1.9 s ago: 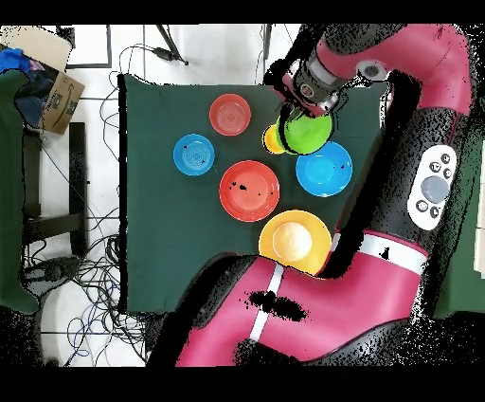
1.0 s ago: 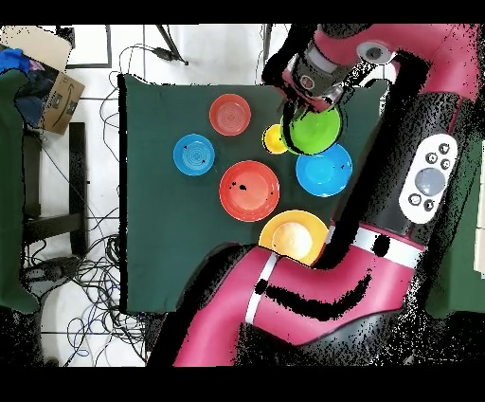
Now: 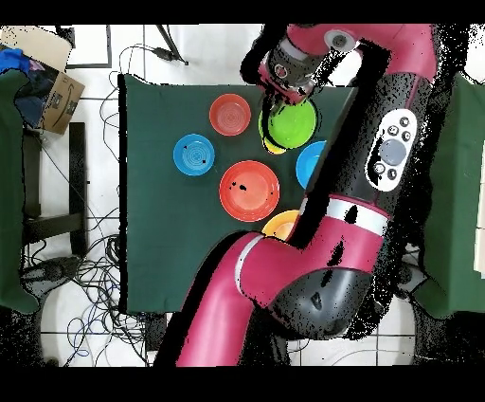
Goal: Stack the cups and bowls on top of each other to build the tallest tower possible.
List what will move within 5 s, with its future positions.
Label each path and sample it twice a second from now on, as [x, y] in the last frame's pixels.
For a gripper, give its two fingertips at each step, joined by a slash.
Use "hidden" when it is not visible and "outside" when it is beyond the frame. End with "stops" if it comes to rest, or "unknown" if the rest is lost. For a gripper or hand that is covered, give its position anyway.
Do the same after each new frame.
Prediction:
green bowl: [288, 121] [292, 115] [295, 107] [295, 97] [290, 88] [286, 85] [286, 86] [285, 89] [275, 91] [274, 95] [273, 102]
gripper: [271, 108]/[271, 108] [273, 101]/[273, 101] [283, 92]/[283, 92] [280, 78]/[280, 78] [274, 68]/[274, 68] [271, 66]/[271, 66] [272, 67]/[272, 67] [269, 71]/[269, 71] [260, 73]/[260, 73] [260, 78]/[260, 78] [260, 88]/[260, 88]

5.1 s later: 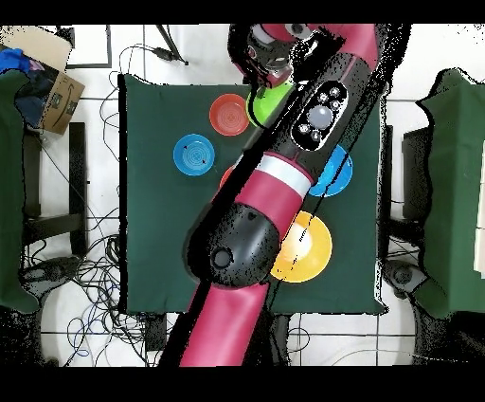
green bowl: [273, 104] [269, 113] [274, 119] [284, 124] [288, 124] [285, 124] [277, 122] [277, 122] [278, 125] [269, 131] [273, 131]
gripper: [260, 89]/[260, 89] [256, 100]/[256, 100] [258, 109]/[258, 110] [270, 112]/[270, 112] [274, 109]/[274, 109] [271, 110]/[271, 110] [261, 111]/[261, 111] [261, 109]/[261, 109] [265, 113]/[265, 113] [257, 121]/[257, 121] [260, 119]/[260, 119]

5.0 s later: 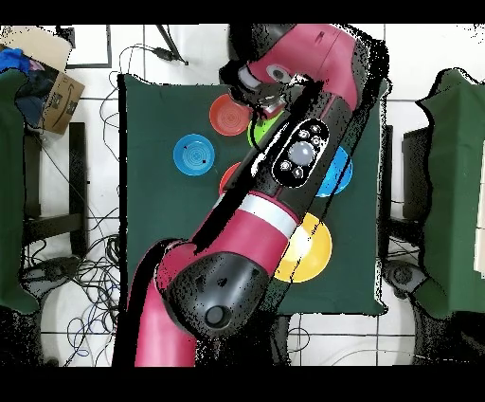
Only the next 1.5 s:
green bowl: [273, 131] [277, 133] [280, 137] [281, 139]
gripper: [260, 119]/[260, 119] [264, 120]/[264, 120] [268, 125]/[268, 125] [268, 126]/[268, 126]

